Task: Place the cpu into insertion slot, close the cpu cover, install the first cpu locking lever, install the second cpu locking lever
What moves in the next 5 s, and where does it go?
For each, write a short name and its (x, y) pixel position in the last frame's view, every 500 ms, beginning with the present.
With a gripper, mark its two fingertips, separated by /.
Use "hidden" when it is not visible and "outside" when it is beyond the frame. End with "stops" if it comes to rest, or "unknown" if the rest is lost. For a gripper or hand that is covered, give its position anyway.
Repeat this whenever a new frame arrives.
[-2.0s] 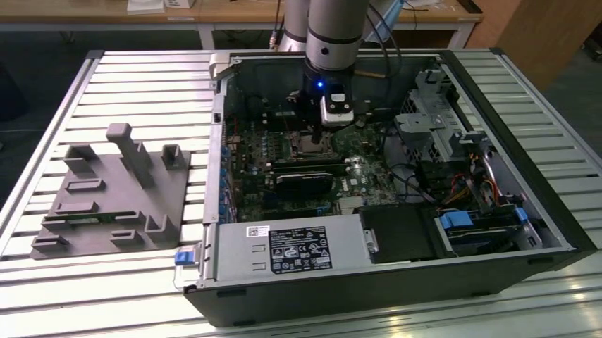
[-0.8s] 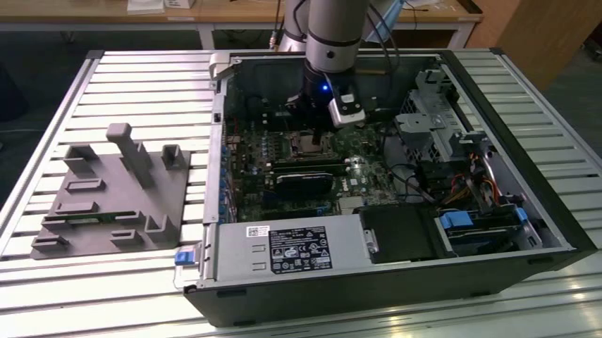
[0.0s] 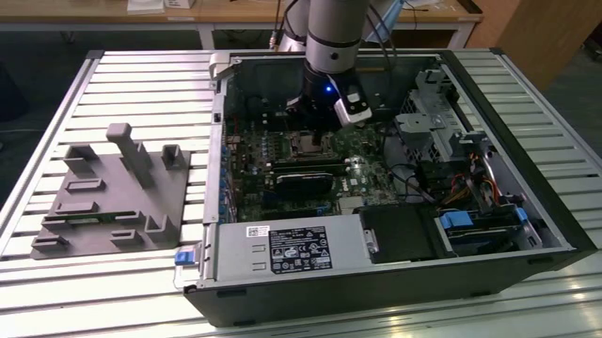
metal cpu locking lever: (332, 146) (332, 146) (331, 145) (328, 145) (324, 145) (320, 145) (318, 146) (316, 147) (313, 149) stops
gripper: (316, 147)/(316, 147) (316, 147)/(316, 147) (316, 147)/(316, 147) (318, 147)/(318, 147) (315, 147)/(315, 147) (311, 144)/(311, 144) (310, 145)/(309, 145) (305, 146)/(305, 146) (301, 147)/(301, 147) stops

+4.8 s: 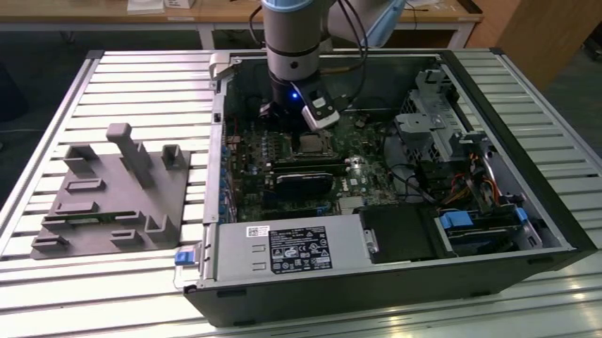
gripper: (296, 147)/(296, 147) (296, 148)/(296, 148) (296, 149)/(296, 149) (297, 149)/(296, 149) (299, 148)/(298, 148) (300, 148)/(300, 148) (300, 147)/(300, 147) (301, 144)/(300, 144) (301, 142)/(301, 142) (303, 142)/(303, 142) (310, 141)/(309, 141)

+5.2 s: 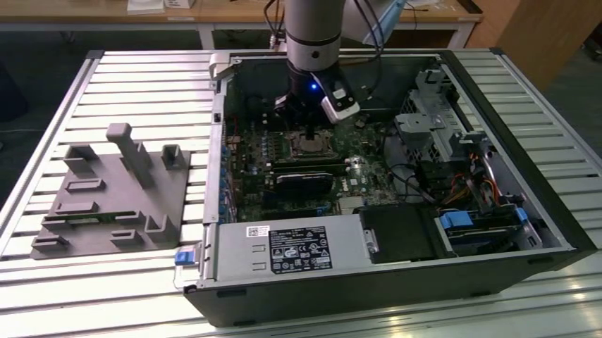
gripper: (310, 141)/(310, 141) (310, 140)/(310, 140) (310, 138)/(310, 138) (310, 138)/(310, 138) (310, 137)/(310, 137) (310, 137)/(310, 137) (307, 138)/(307, 138) (303, 138)/(303, 138) (300, 138)/(300, 138) stops

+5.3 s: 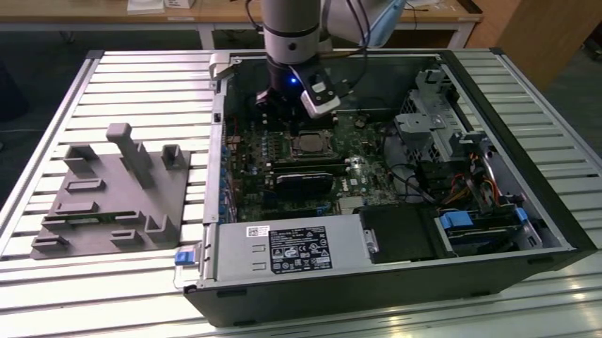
gripper: (295, 138)/(295, 138) (292, 138)/(292, 138) (288, 139)/(288, 139) (285, 139)/(285, 139) (283, 137)/(283, 137) (281, 132)/(281, 132) (279, 129)/(279, 129) (278, 126)/(277, 126) (278, 125)/(277, 125) (281, 124)/(281, 124) (289, 124)/(289, 124)

